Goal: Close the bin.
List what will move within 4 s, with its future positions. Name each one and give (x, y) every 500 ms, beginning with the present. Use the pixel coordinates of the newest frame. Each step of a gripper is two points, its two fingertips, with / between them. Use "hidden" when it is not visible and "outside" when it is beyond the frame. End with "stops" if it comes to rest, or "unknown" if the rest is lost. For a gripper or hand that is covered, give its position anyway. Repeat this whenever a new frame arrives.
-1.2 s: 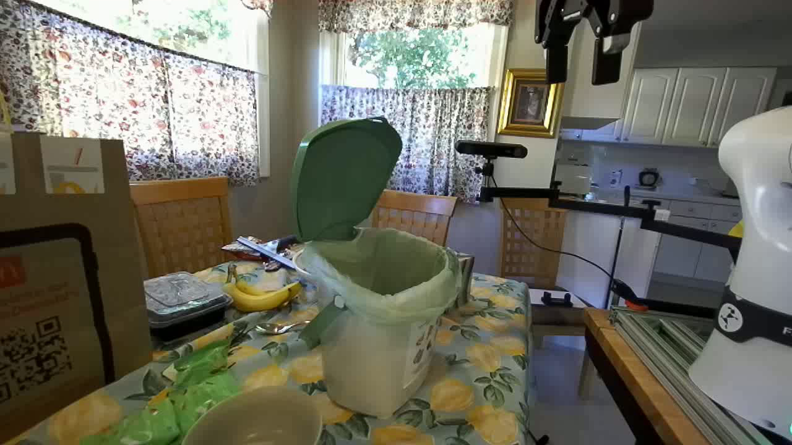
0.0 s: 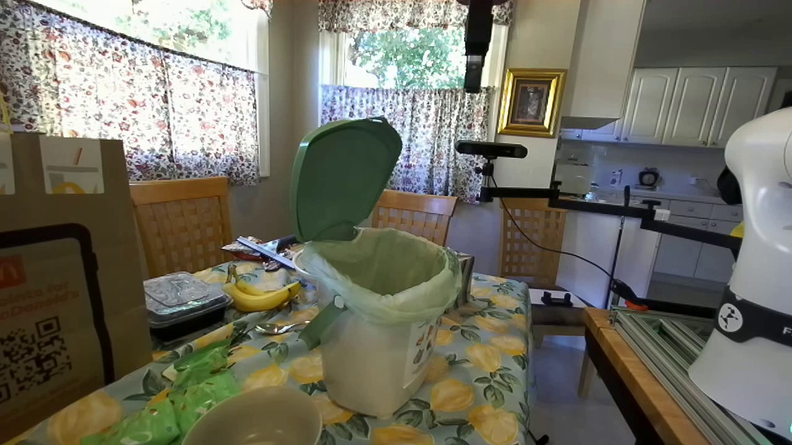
green bin lid: (344, 179) (344, 179) (344, 179) (347, 180) (365, 219) (384, 268) stops
gripper: (470, 93)/(470, 90) (414, 90)/(405, 93) (374, 93)/(359, 96) (347, 114)/(325, 103) (384, 130)/(370, 114) (411, 123)/(403, 107) (433, 97)/(432, 79) (435, 101)/(432, 86) (435, 101)/(432, 86)

